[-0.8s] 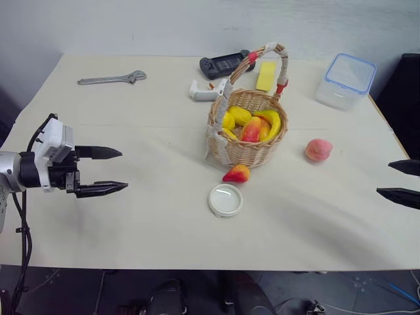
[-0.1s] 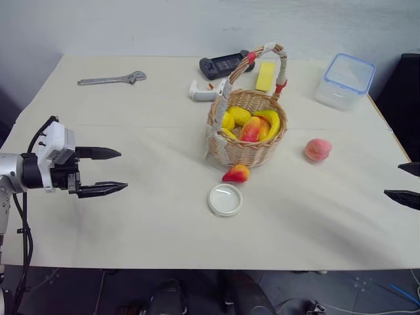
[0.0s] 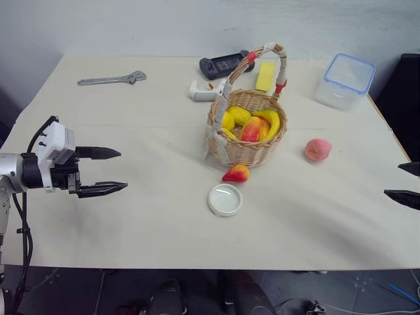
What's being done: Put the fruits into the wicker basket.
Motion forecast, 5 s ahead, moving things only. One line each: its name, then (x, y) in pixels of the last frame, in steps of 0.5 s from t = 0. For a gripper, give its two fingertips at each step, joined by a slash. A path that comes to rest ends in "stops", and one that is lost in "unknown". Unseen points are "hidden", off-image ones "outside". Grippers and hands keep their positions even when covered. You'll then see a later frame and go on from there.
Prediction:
white round lid: (225, 200) (223, 199) (222, 199) (220, 198) (234, 214) (299, 208) (347, 203) (348, 203) (349, 202) (346, 201) (355, 205)
red and yellow mango: (237, 174) (235, 173) (234, 173) (231, 172) (236, 172) (236, 172) (233, 172) (228, 172) (228, 177) (242, 96) (241, 125)
pink peach: (318, 150) (316, 148) (314, 148) (310, 146) (315, 148) (315, 148) (312, 147) (312, 146) (311, 146) (308, 145) (318, 146)
wicker basket: (247, 118) (245, 117) (243, 117) (240, 117) (245, 117) (245, 117) (243, 117) (240, 115) (238, 113) (235, 112) (243, 111)
left gripper: (121, 154)/(128, 185) (145, 160)/(146, 194) (177, 183)/(167, 222) (183, 178)/(175, 216) (192, 170)/(186, 209) (196, 162)/(191, 201) (193, 152)/(190, 190) (187, 153)/(185, 190) (183, 152)/(183, 188) (189, 143)/(190, 180) (190, 140)/(192, 178)
right gripper: (398, 166)/(383, 192) (350, 170)/(344, 201) (231, 196)/(232, 217) (215, 205)/(216, 217) (236, 224)/(238, 229) (297, 207)/(289, 219) (326, 179)/(311, 203) (266, 169)/(254, 187) (232, 169)/(222, 182) (248, 89)/(236, 102) (290, 91)/(266, 115)

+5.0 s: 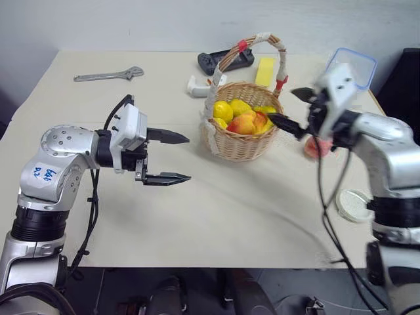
white round lid: (355, 205) (350, 202) (346, 198) (341, 196) hidden (339, 194) hidden hidden (340, 194) stops
red and yellow mango: (241, 125) (232, 124) (222, 122) (214, 121) (216, 121) (222, 122) (222, 123) (223, 122) (228, 120) (293, 131) (308, 136)
pink peach: (318, 146) (313, 145) (309, 143) (301, 136) (259, 116) (240, 108) (235, 113) (236, 110) (241, 100) (315, 113) (331, 122)
wicker basket: (243, 111) (238, 110) (233, 110) (230, 110) (230, 109) (228, 109) (224, 108) (227, 107) (235, 104) (310, 116) (324, 123)
left gripper: (190, 140)/(192, 178) (193, 137)/(195, 175) (195, 134)/(198, 172) (193, 129)/(197, 167) (187, 122)/(193, 159) (186, 110)/(195, 146) (185, 105)/(196, 141) (186, 107)/(198, 143) (190, 108)/(201, 145) (213, 113)/(219, 151) (220, 116)/(223, 154)
right gripper: (290, 91)/(266, 115) (296, 106)/(275, 124) (301, 121)/(284, 134) (303, 131)/(285, 137) (261, 112)/(243, 120) (266, 88)/(244, 97) (269, 75)/(246, 84) (265, 76)/(250, 82) (272, 79)/(268, 83) (356, 97)/(352, 102) (377, 116)/(356, 121)

